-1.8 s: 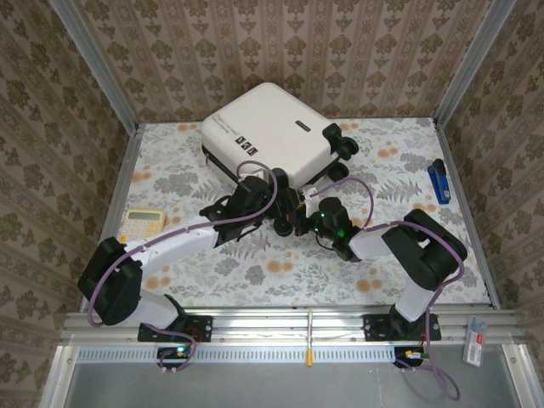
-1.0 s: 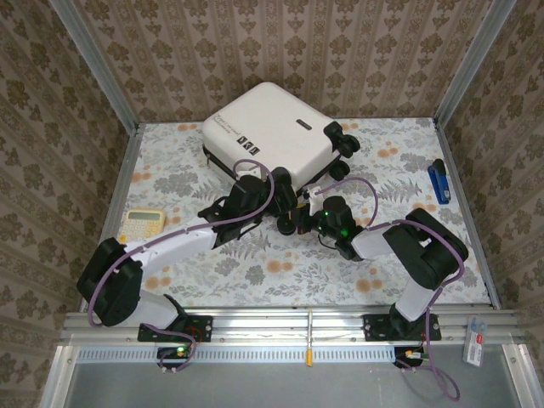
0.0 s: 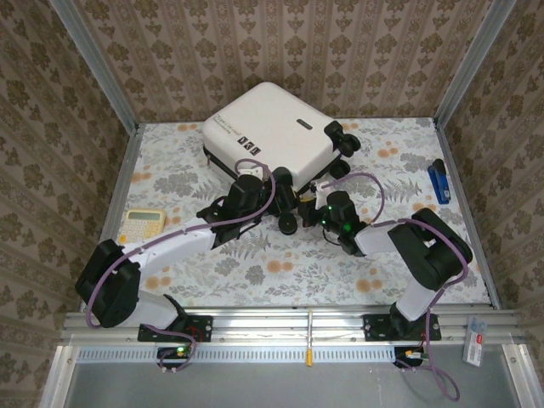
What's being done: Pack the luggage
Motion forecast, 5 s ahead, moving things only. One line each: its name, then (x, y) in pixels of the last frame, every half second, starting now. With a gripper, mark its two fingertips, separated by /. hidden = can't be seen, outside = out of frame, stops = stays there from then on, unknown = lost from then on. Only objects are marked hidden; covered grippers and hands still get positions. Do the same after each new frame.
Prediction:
white wheeled suitcase: (275, 145) (275, 144) (278, 143) (279, 143) (279, 143) (280, 143) (280, 142) (280, 142) (280, 145) (279, 148) (282, 153)
robot's left gripper: (276, 195)/(290, 192) (271, 195)/(286, 192) (266, 201)/(288, 197) (295, 198)/(315, 192) (303, 194)/(320, 185) (305, 192)/(318, 184) (309, 188)/(319, 179) (307, 190)/(314, 183) (294, 198)/(301, 192) (274, 203)/(282, 197) (261, 204)/(269, 199)
robot's right gripper: (299, 201)/(299, 201) (310, 191)/(310, 191) (317, 187)/(317, 187) (315, 188)/(316, 188) (315, 189)/(315, 189) (315, 190)/(316, 190) (316, 190)/(316, 190) (315, 191)/(315, 191) (315, 192)/(315, 192) (323, 187)/(323, 187) (325, 195)/(325, 195)

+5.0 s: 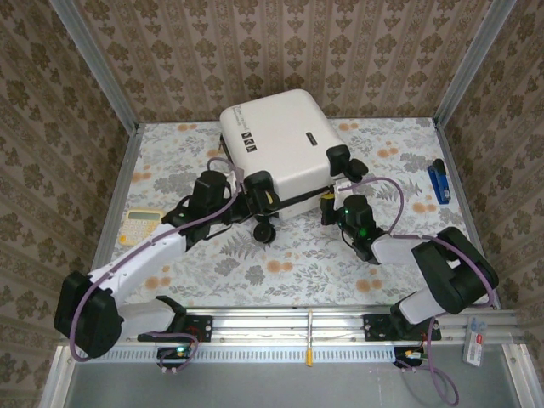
white wheeled suitcase: (282, 153) (281, 154) (278, 157) (274, 157) (271, 155) (268, 154) stops
robot's left gripper: (261, 204)/(269, 199) (253, 204)/(260, 199) (237, 205)/(243, 201) (222, 197)/(228, 194) (216, 189)/(222, 186) (202, 178)/(213, 171) (230, 183)/(251, 185) (263, 192)/(287, 198) (282, 184)/(309, 191) (288, 184)/(316, 193) (287, 188)/(311, 197)
robot's right gripper: (325, 195)/(325, 195) (333, 193)/(333, 193) (333, 200)/(333, 200) (323, 206)/(323, 206) (325, 197)/(325, 197) (318, 198)/(318, 198) stops

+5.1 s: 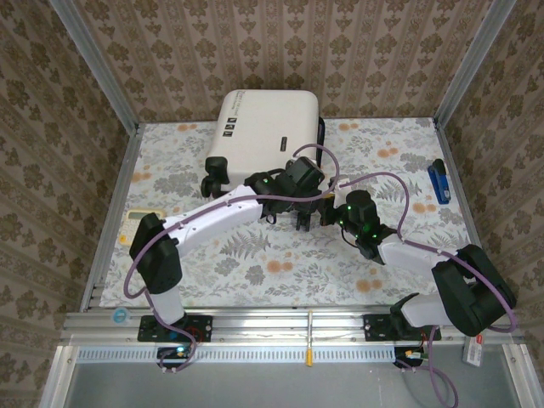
robot's left gripper: (287, 189)/(310, 197) (290, 189)/(310, 196) (293, 195)/(306, 197) (288, 198)/(299, 198) (289, 199)/(298, 198) (287, 200)/(297, 199) (282, 202)/(291, 202) (279, 205)/(288, 206) (275, 208)/(284, 209) (271, 210)/(280, 211) (264, 212)/(273, 213)
robot's right gripper: (318, 197)/(318, 197) (318, 197)/(318, 197) (316, 198)/(316, 198) (310, 198)/(311, 198) (309, 197)/(309, 197) (314, 187)/(315, 187) (312, 181)/(312, 181) (322, 172)/(323, 172) (333, 164)/(334, 164) (345, 156)/(346, 156) (345, 156)/(346, 156)

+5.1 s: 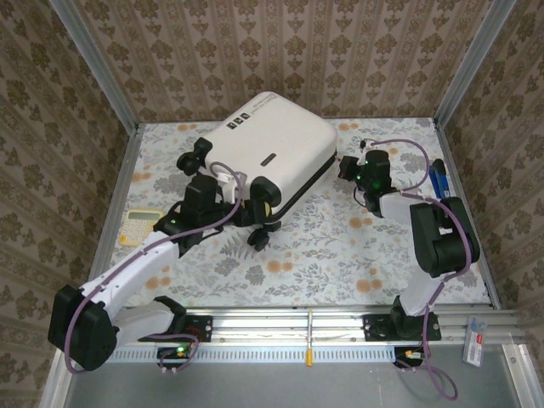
white wheeled suitcase: (266, 159) (273, 160) (280, 160) (286, 159) stops
robot's left gripper: (259, 208)/(269, 208) (249, 183)/(259, 184) (246, 179)/(254, 177) (235, 159)/(241, 156) (214, 150)/(219, 145) (205, 186)/(215, 174) (226, 198)/(231, 182) (225, 191)/(230, 175) (227, 187)/(231, 173) (229, 181)/(231, 173) (227, 181)/(229, 173)
robot's right gripper: (345, 158)/(346, 158) (351, 167)/(351, 167) (356, 175)/(356, 175) (351, 189)/(352, 189) (347, 203)/(347, 203) (345, 204)/(346, 204) (345, 203)/(345, 204) (345, 204)/(346, 204) (345, 204)/(346, 204) (345, 204)/(346, 204) (354, 200)/(354, 200)

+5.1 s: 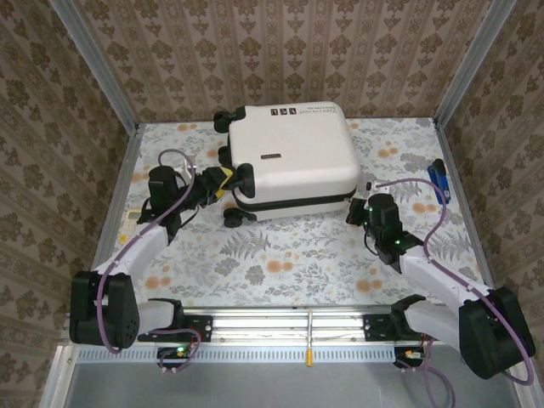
white wheeled suitcase: (290, 161) (290, 161) (288, 160) (287, 159) (279, 158) (278, 158) (278, 158) (275, 157) (264, 155) stops
robot's left gripper: (227, 181)/(229, 173) (227, 181)/(229, 173) (226, 181)/(228, 174) (224, 179)/(226, 172) (215, 173)/(216, 167) (210, 173)/(213, 165) (206, 182)/(220, 172) (211, 184)/(228, 175) (210, 179)/(229, 171) (199, 176)/(218, 167) (206, 178)/(227, 172)
robot's right gripper: (356, 199)/(357, 199) (359, 197)/(359, 198) (362, 193)/(362, 193) (364, 194)/(364, 194) (386, 194)/(386, 194) (373, 189)/(374, 189) (348, 186)/(363, 190) (336, 169)/(352, 173) (315, 170)/(326, 170) (302, 213)/(314, 209) (305, 217)/(316, 214)

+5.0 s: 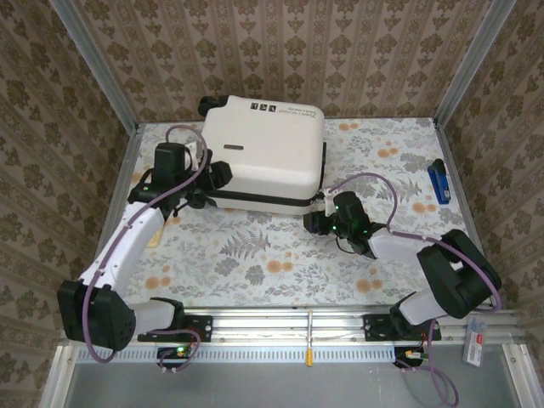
robot's left gripper: (207, 178)/(228, 172) (222, 164)/(247, 165) (277, 153)/(303, 163) (300, 148)/(323, 162) (292, 156)/(313, 169) (292, 158)/(313, 169) (289, 159)/(310, 169) (281, 172)/(301, 182) (280, 175)/(299, 184) (280, 174)/(299, 183) (284, 181)/(302, 194)
robot's right gripper: (305, 216)/(316, 213) (311, 206)/(311, 206) (312, 207)/(312, 207) (308, 209)/(308, 209) (305, 210)/(305, 210) (315, 203)/(315, 203) (315, 195)/(315, 195) (310, 206)/(310, 206) (313, 193)/(313, 193) (316, 183)/(316, 183) (323, 189)/(324, 189)

